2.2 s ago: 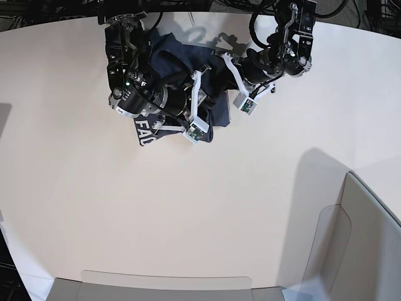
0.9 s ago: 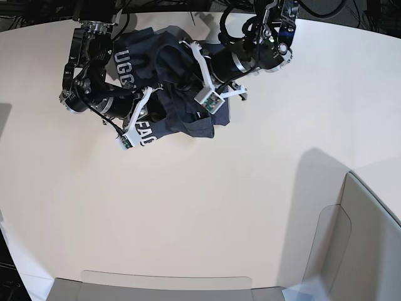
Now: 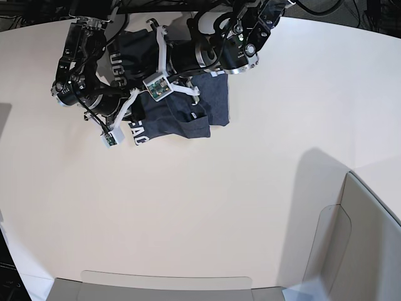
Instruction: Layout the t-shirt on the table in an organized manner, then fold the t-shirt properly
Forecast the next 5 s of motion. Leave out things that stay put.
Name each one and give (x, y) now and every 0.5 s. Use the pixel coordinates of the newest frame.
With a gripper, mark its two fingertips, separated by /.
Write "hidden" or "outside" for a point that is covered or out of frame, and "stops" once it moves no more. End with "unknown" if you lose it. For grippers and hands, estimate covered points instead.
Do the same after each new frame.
navy t-shirt with white lettering: (171, 87) (171, 85) (170, 83) (170, 83) (170, 83) (170, 90) (162, 104) (147, 113) (140, 112) (137, 110) (137, 110)
robot's left gripper: (134, 72)/(134, 71) (126, 64)/(125, 64) (201, 73)/(201, 73) (200, 64)/(200, 64) (200, 53)/(200, 53) (215, 76)/(215, 76) (212, 112)/(212, 112) (192, 128)/(192, 128) (170, 137)/(170, 137) (211, 160)/(210, 160) (256, 114)/(256, 114)
robot's right gripper: (142, 111)/(141, 111) (143, 109)/(143, 109) (141, 112)/(140, 113) (136, 156)/(135, 156) (164, 166)/(164, 166) (143, 139)/(142, 140) (113, 107)/(112, 108) (117, 89)/(116, 89) (129, 111)/(129, 112) (126, 126)/(126, 126) (117, 114)/(117, 114)

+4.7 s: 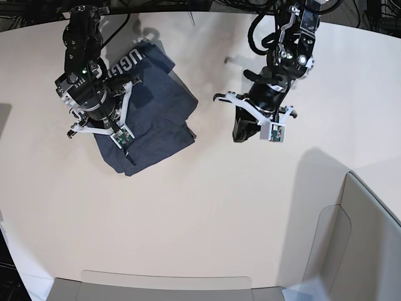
navy t-shirt with white lettering: (137, 110) (135, 111) (113, 111) (58, 93) (37, 86) (24, 84) (22, 92) (19, 93) stops
robot's left gripper: (237, 140)/(237, 140) (256, 109)/(255, 109) (254, 91)/(254, 91) (246, 80)/(246, 80) (230, 73)/(229, 73) (233, 69)/(232, 69) (232, 69)/(232, 69) (223, 63)/(223, 63) (218, 67)/(218, 67) (221, 66)/(220, 66) (212, 45)/(212, 44)
robot's right gripper: (116, 116)/(115, 117) (121, 110)/(121, 110) (97, 104)/(96, 104) (40, 78)/(40, 78) (18, 66)/(18, 66) (16, 79)/(15, 79) (13, 86)/(13, 86) (6, 84)/(6, 84) (2, 108)/(2, 108) (67, 99)/(66, 99) (71, 53)/(71, 54)

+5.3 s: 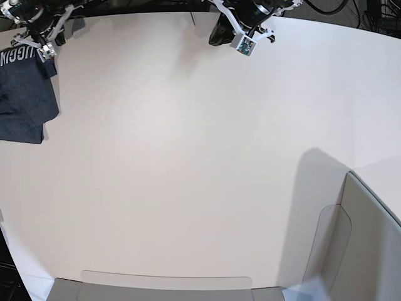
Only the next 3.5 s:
robot's left gripper: (212, 41)/(212, 41) (220, 25)/(220, 25) outside (307, 32)/(307, 32) outside outside (281, 13)/(281, 13) (267, 7)/(267, 7)
robot's right gripper: (63, 38)/(62, 38) outside outside outside outside outside (149, 1)/(148, 1) (155, 2)/(155, 2)

